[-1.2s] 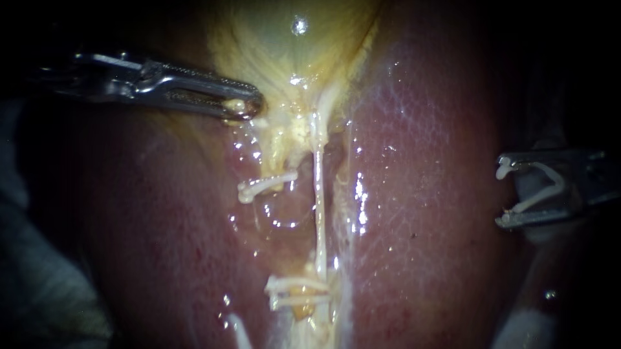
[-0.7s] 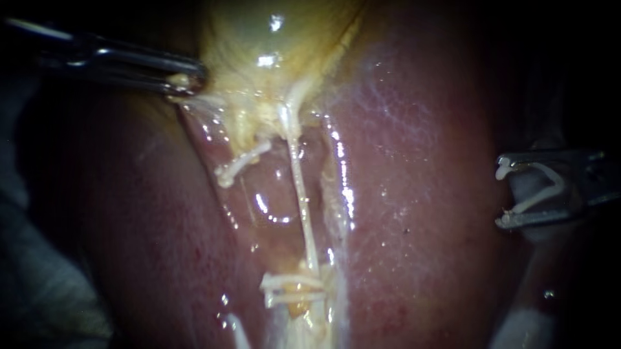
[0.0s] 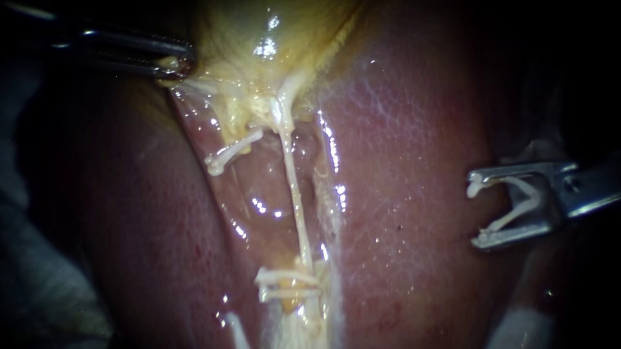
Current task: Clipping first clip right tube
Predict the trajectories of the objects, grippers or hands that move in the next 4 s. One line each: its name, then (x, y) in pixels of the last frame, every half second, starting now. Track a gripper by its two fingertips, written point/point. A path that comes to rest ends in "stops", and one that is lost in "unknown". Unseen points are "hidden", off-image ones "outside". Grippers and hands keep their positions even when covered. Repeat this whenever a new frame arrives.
white surgical clip: (505, 207) (427, 231) (364, 233) (344, 229) (327, 229) (307, 246) (301, 265) stops
right gripper: (469, 177)/(474, 243) (392, 201)/(394, 269) (334, 209)/(331, 270) (317, 207)/(311, 261) (301, 208)/(294, 258) (278, 227)/(275, 278) (269, 251)/(270, 298) (264, 264)/(267, 289) (262, 264)/(266, 278)

